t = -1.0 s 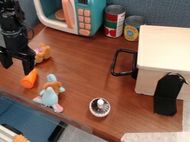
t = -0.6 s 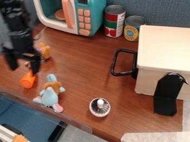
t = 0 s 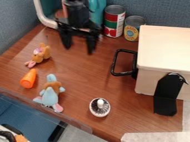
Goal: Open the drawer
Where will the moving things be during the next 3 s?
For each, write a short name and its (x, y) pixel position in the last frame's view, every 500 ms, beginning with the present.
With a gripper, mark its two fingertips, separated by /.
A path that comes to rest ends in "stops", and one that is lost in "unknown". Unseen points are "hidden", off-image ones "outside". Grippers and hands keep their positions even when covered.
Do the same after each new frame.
wooden drawer with red front and black handle: (157, 65) (157, 65) (157, 65) (157, 65) (151, 64) (134, 63) (118, 61)
black robot gripper: (67, 49)/(91, 54) (84, 60)/(105, 61) (97, 65)/(118, 64) (106, 68)/(118, 68) (104, 70)/(111, 70) (89, 68)/(95, 68) (73, 66)/(79, 66)

